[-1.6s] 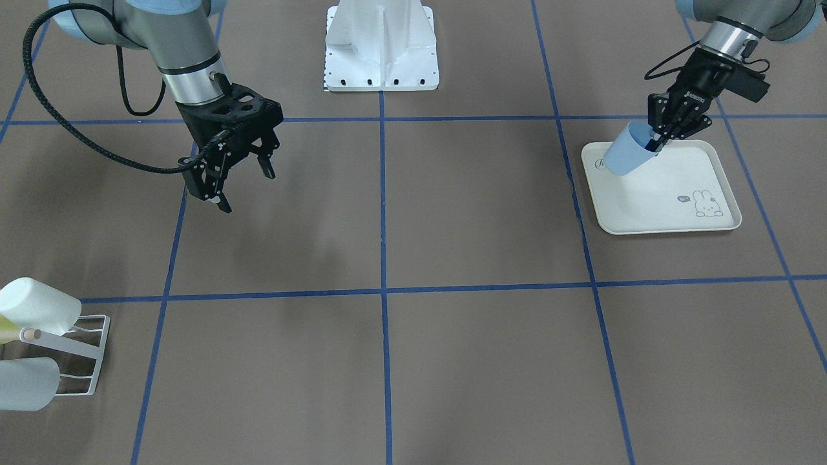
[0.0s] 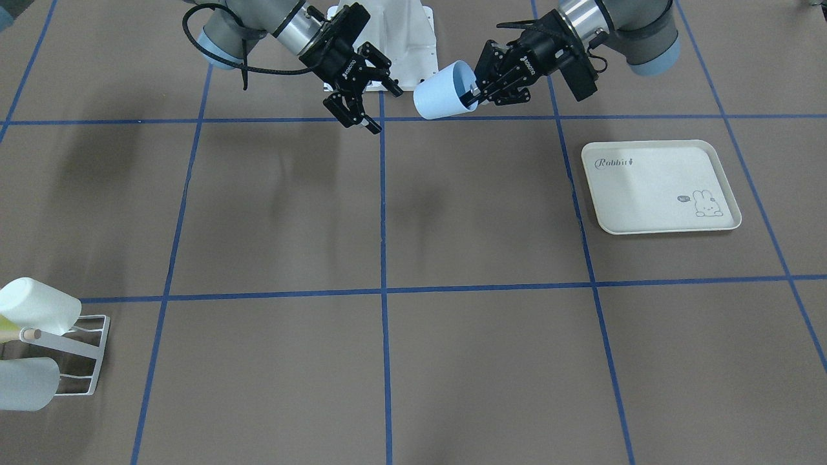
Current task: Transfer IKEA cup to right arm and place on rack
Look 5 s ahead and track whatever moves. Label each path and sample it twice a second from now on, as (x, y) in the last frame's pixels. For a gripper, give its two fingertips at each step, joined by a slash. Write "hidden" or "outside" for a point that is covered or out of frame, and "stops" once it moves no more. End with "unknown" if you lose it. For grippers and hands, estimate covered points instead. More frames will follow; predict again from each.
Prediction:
light blue cup: (445, 92) (429, 83) (414, 75) (408, 73) (407, 75) (405, 80) (406, 81) (407, 80) (403, 79) (387, 75) (361, 76)
robot's left gripper: (463, 107)/(462, 106) (436, 96)/(435, 95) (428, 91)/(427, 90) (426, 90)/(425, 89) (424, 92)/(423, 91) (421, 97)/(420, 96) (421, 99)/(420, 97) (423, 97)/(415, 89) (452, 112)/(427, 82) (511, 128)/(482, 97) (577, 137)/(545, 105)
robot's right gripper: (399, 97)/(380, 132) (405, 87)/(387, 122) (406, 84)/(388, 119) (407, 82)/(389, 117) (408, 81)/(390, 116) (412, 78)/(394, 113) (415, 80)/(399, 110) (415, 82)/(401, 109) (415, 76)/(401, 103) (412, 68)/(396, 95) (373, 80)/(350, 104)

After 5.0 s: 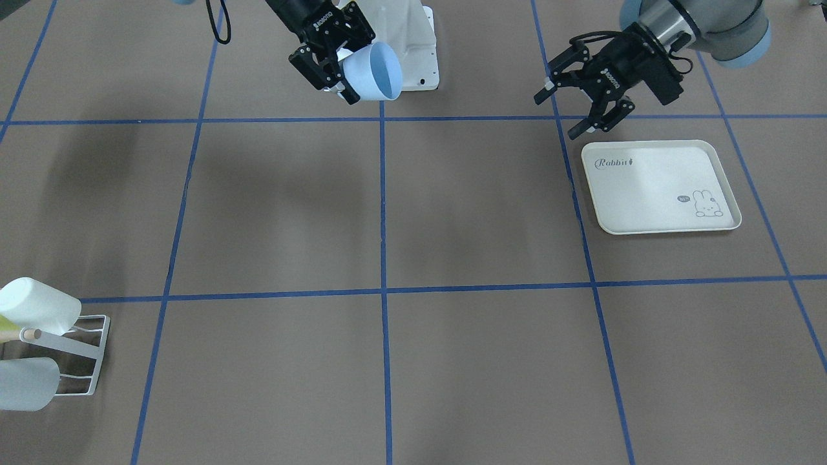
light blue cup: (372, 72) (258, 108) (143, 143) (28, 178) hidden hidden hidden hidden hidden hidden hidden
robot's left gripper: (569, 136)/(537, 104) (621, 141)/(587, 108) stops
robot's right gripper: (380, 77)/(359, 101) (283, 122)/(253, 142) (159, 159)/(129, 180) (16, 175)/outside outside outside outside outside outside outside outside

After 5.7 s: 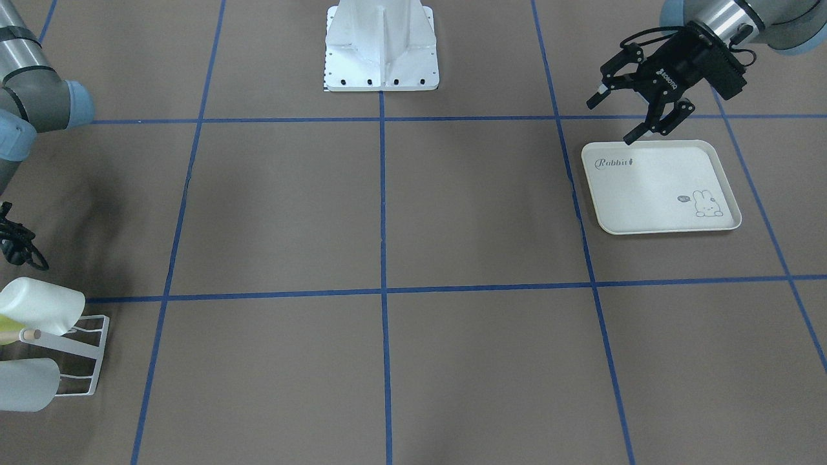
robot's left gripper: (624, 141)/(589, 108) (624, 141)/(589, 108) (624, 141)/(590, 108) (625, 142)/(590, 109) (625, 142)/(591, 110) (640, 143)/(605, 113) (745, 152)/(697, 131) outside/(792, 149) outside/(826, 134) outside/(823, 123) outside

